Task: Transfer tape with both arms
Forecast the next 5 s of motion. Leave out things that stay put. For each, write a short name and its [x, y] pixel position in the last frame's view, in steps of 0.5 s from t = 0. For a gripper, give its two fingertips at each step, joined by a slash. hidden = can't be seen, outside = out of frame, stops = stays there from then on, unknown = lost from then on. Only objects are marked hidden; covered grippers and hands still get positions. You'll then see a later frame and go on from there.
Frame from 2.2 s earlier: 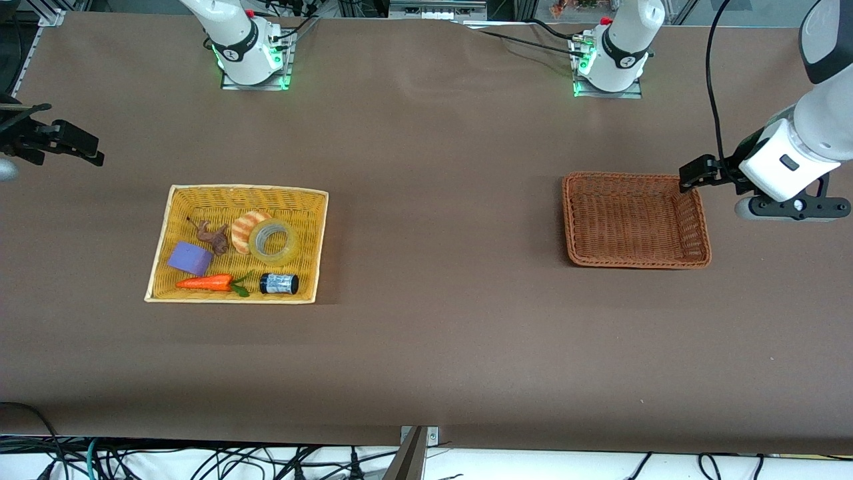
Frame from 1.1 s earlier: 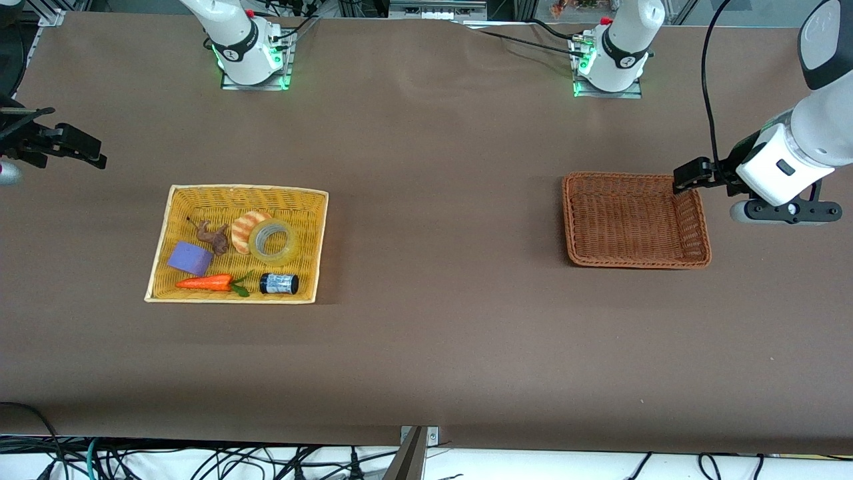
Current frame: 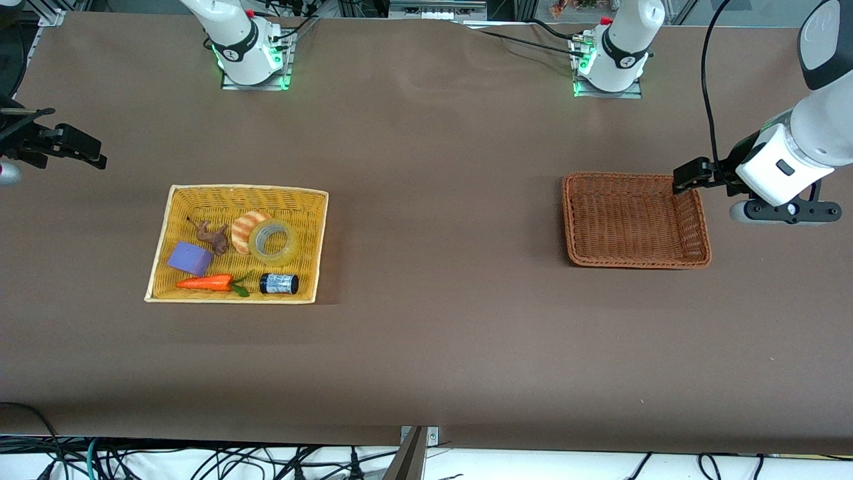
yellow tape roll: [273, 241] [273, 241] [273, 241] [273, 241] [273, 241] [273, 241] [273, 241] [278, 239] [308, 228] [362, 219] [416, 209]
robot's right gripper: [48, 163]/[102, 164] [56, 168]/[109, 169] [119, 205]/[165, 204] [226, 231]/[265, 233] [251, 233]/[286, 236] [270, 238]/[304, 241] [285, 243]/[302, 245] [286, 244]/[294, 244] [328, 227]/[337, 228] [419, 209]/[428, 211] [455, 204]/[464, 205]

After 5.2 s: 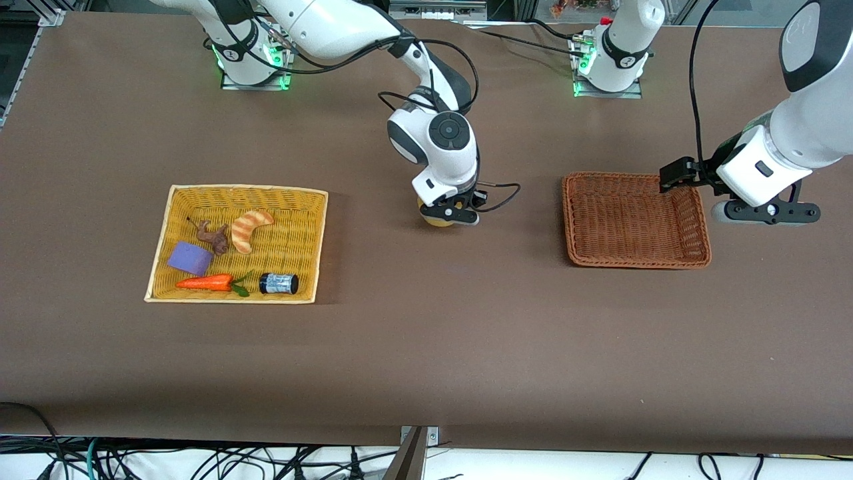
yellow tape roll: [440, 205] [441, 205] hidden [441, 205] [441, 205] [441, 205] [441, 205] [443, 205] [446, 204] [469, 205] [542, 208]
robot's left gripper: [663, 187]/[713, 189] [664, 187]/[713, 189] [663, 187]/[713, 189] [654, 178]/[702, 181] [560, 188]/[601, 192] [477, 205]/[512, 203] [449, 212]/[481, 206] [443, 206]/[475, 201] [449, 203]/[465, 201] [477, 201]/[485, 200] [577, 207]/[585, 208]
robot's right gripper: [456, 208]/[464, 209] [452, 211]/[465, 213] [395, 212]/[435, 213] [230, 230]/[279, 231] [126, 231]/[180, 237] [48, 212]/[97, 218] [56, 183]/[112, 182] [36, 168]/[94, 169] [47, 179]/[103, 179] stops

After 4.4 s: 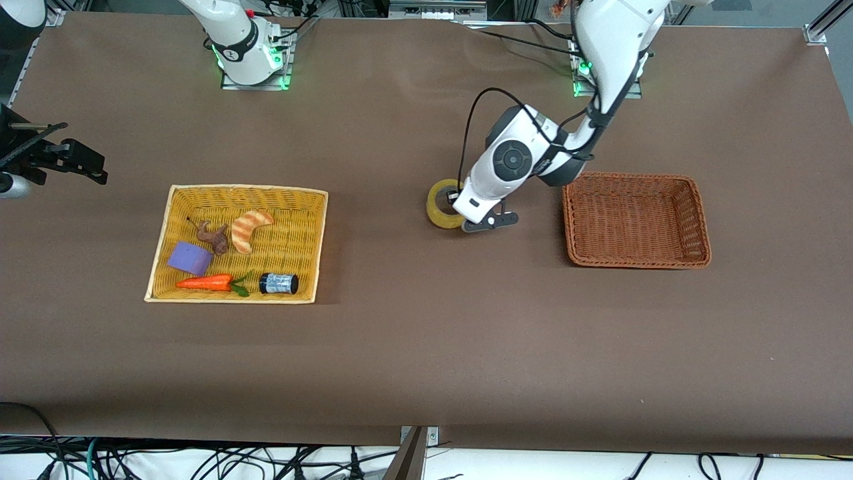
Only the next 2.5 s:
yellow tape roll: [448, 204] [520, 207] [593, 210] [626, 213] stops
robot's left gripper: [462, 201]/[470, 200] [543, 204]/[552, 205] [642, 207]/[650, 210] [631, 222]/[642, 226] [644, 210]/[680, 224] [694, 158]/[743, 175]

